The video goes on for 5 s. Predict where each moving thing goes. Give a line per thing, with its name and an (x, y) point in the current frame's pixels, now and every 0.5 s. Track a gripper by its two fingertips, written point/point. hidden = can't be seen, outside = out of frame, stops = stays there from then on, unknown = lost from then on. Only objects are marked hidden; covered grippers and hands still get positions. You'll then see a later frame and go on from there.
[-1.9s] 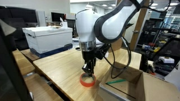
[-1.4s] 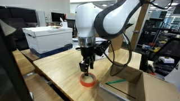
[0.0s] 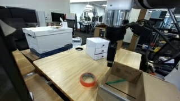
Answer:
shallow open cardboard box: (124, 86) (124, 86) (124, 86) (122, 85) (121, 84) stops
black robot gripper: (110, 66)/(109, 60) (121, 79)/(120, 69) (125, 94)/(123, 79) (121, 99)/(120, 85) (117, 96)/(116, 83) (117, 94)/(115, 81) (119, 95)/(114, 79) (120, 95)/(112, 78) (120, 96)/(112, 78) (123, 97)/(114, 79) (126, 99)/(116, 81)

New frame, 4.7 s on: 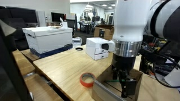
green pen: (116, 81) (116, 81) (116, 81) (116, 81) (116, 83) (117, 87) stops
shallow open cardboard box: (120, 84) (120, 84) (120, 84) (120, 84) (123, 86) (127, 89) stops
black robot gripper: (124, 97)/(115, 79) (128, 99)/(117, 81) (131, 100)/(118, 83) (132, 100)/(119, 84) (138, 100)/(121, 87) (146, 100)/(126, 93) (141, 100)/(123, 90) (136, 100)/(121, 86) (131, 100)/(119, 83) (127, 100)/(118, 81) (126, 99)/(117, 81)

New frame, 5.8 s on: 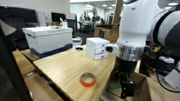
black robot gripper: (123, 98)/(116, 80) (124, 99)/(117, 81) (124, 100)/(117, 82) (123, 100)/(117, 83) (122, 100)/(116, 84) (120, 100)/(115, 83) (118, 98)/(114, 81) (116, 96)/(112, 81) (115, 96)/(111, 81) (115, 97)/(111, 82) (115, 99)/(111, 84)

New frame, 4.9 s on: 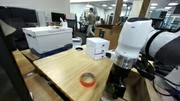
green pen: (114, 87) (115, 88) (117, 90) (119, 92) (120, 93) (121, 93) (123, 90) (124, 86) (125, 82) (124, 75) (121, 71)
shallow open cardboard box: (126, 89) (126, 89) (125, 89) stops
black robot gripper: (115, 99)/(111, 84) (114, 98)/(111, 86) (113, 96)/(111, 89) (112, 95)/(111, 92) (111, 95)/(111, 92) (113, 94)/(113, 92) (114, 91)/(113, 89) (114, 88)/(114, 85) (115, 84)/(114, 82) (113, 77)/(113, 75) (110, 73)/(110, 71)

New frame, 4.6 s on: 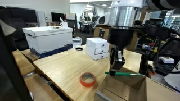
green pen: (124, 74) (120, 70) (110, 67) (100, 69) (93, 75) (87, 82) (85, 91) (82, 99) stops
black robot gripper: (112, 75)/(112, 73) (109, 72)/(109, 70) (101, 69)/(101, 67) (91, 71)/(92, 68) (85, 72)/(86, 69) (80, 74)/(82, 69) (83, 73)/(85, 66) (87, 72)/(89, 64) (97, 71)/(98, 63) (106, 71)/(106, 63) (113, 74)/(113, 66)

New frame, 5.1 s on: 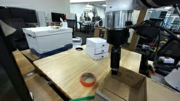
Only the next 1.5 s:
black robot gripper: (114, 75)/(113, 66) (117, 74)/(116, 66) (118, 74)/(117, 65) (119, 74)/(118, 65)

